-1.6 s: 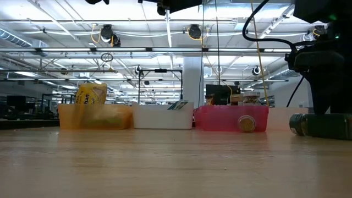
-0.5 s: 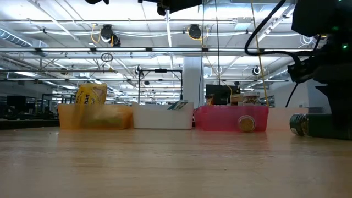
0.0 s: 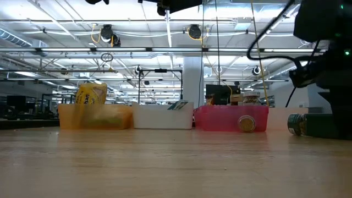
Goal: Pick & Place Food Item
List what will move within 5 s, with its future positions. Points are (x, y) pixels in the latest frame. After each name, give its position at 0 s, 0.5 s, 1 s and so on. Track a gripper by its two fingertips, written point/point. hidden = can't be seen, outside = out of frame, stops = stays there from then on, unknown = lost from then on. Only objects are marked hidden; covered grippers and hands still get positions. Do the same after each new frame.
green-labelled spice jar: (322, 126) (294, 95) (263, 54) (243, 15) (245, 6) (244, 6) (242, 10) (240, 14) (241, 14) stops
robot's left gripper: (202, 0)/outside (201, 5)/outside (191, 1)/outside outside outside outside outside (244, 8)/outside (243, 16)/outside (247, 15)/outside (248, 13)/outside
robot's right gripper: (346, 138)/outside (348, 141)/(349, 140) (274, 65)/(273, 81) (240, 8)/(234, 25) outside/(232, 15) (236, 0)/(230, 16) (237, 1)/(230, 17) (238, 8)/(232, 24) (238, 6)/(232, 22) (239, 9)/(233, 25) (241, 6)/(232, 28)

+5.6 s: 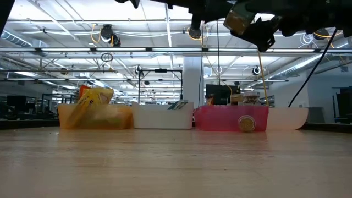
green-labelled spice jar: (242, 13) (232, 20) (232, 25) (235, 31) (236, 32) (237, 35) (233, 45) (221, 60) (214, 84) (212, 104) (213, 109)
robot's left gripper: (244, 9)/outside (231, 19)/(237, 10) (229, 28)/(233, 18) (230, 35)/(235, 25) (232, 35)/(236, 24) (231, 34)/(239, 17) outside outside outside outside outside
robot's right gripper: (244, 9)/(232, 33) (254, 11)/(240, 33) (256, 10)/(241, 32) (259, 3)/(241, 27) (251, 9)/(240, 24) (248, 11)/(239, 25) (242, 31)/(236, 42) (223, 49)/(223, 55) (213, 74)/(216, 77) (209, 93)/(213, 95) (210, 100)/(214, 102)

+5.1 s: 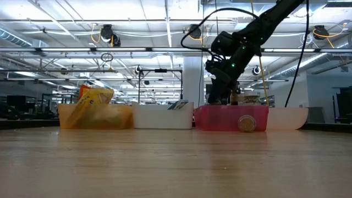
robot's left gripper: outside outside outside outside (193, 5)/outside (212, 18)/outside (214, 30)/(232, 11) (218, 33)/(235, 14) stops
robot's right gripper: (210, 103)/(213, 104) (211, 105)/(215, 106) (208, 89)/(213, 91) (224, 58)/(229, 67) (240, 30)/(230, 53) outside/(250, 22) outside/(254, 20) (309, 59)/(276, 79) outside outside outside

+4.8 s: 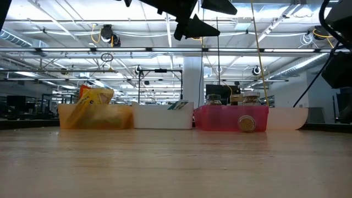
iridescent metal spoon: hidden hidden (337, 95) (295, 57) (247, 45) (230, 41) (226, 39) (223, 38) (220, 37) (221, 9) hidden
robot's left gripper: (220, 33)/(236, 12) (220, 33)/(236, 12) (220, 32)/(235, 13) (203, 14)/outside (220, 28)/(235, 7) (221, 36)/(238, 15) (220, 39)/(234, 25) (227, 30)/(231, 25) (229, 27)/(230, 27) (231, 0)/(231, 0) outside
robot's right gripper: outside outside outside (276, 42)/(276, 42) (245, 34)/(245, 34) (239, 32)/(239, 32) (239, 29)/(239, 29) (239, 30)/(239, 30) (240, 28)/(238, 32) (242, 21)/(236, 32) outside/(237, 5)

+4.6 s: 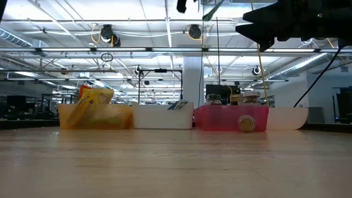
iridescent metal spoon: (221, 2) hidden hidden hidden hidden (217, 10) (204, 26) (187, 46) (179, 44) (179, 44) (176, 45)
robot's left gripper: outside outside outside outside outside outside outside (170, 18)/(175, 14) (172, 45)/(179, 43) (169, 49)/(176, 48) (177, 44)/(184, 42)
robot's right gripper: (242, 20)/(236, 31) outside outside/(233, 3) (234, 2)/(231, 8) (231, 10)/(231, 10) (224, 29)/(224, 29) (213, 49)/(213, 49) (202, 70)/(202, 70) (201, 64)/(201, 64) (204, 56)/(204, 56) (202, 56)/(202, 56)

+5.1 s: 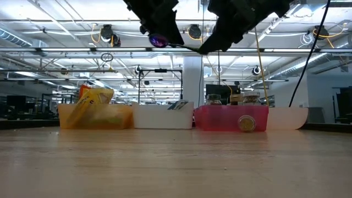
iridescent metal spoon: (175, 45) (174, 53) (183, 69) (171, 88) (165, 101) (166, 109) (166, 113) stops
robot's left gripper: (176, 47)/(183, 45) (173, 55)/(180, 57) (162, 14)/(169, 10) outside outside outside outside (148, 3)/outside (145, 19)/(154, 13) (200, 32)/(209, 23) (217, 28)/(225, 16)
robot's right gripper: (200, 54)/(200, 54) (200, 54)/(200, 54) (204, 68)/(204, 68) (191, 79)/(191, 79) (178, 100)/(178, 100) (182, 103)/(182, 103) (181, 103)/(182, 103) (181, 99)/(184, 100) (210, 75)/(212, 77) (246, 55)/(240, 61) (266, 48)/(257, 55)

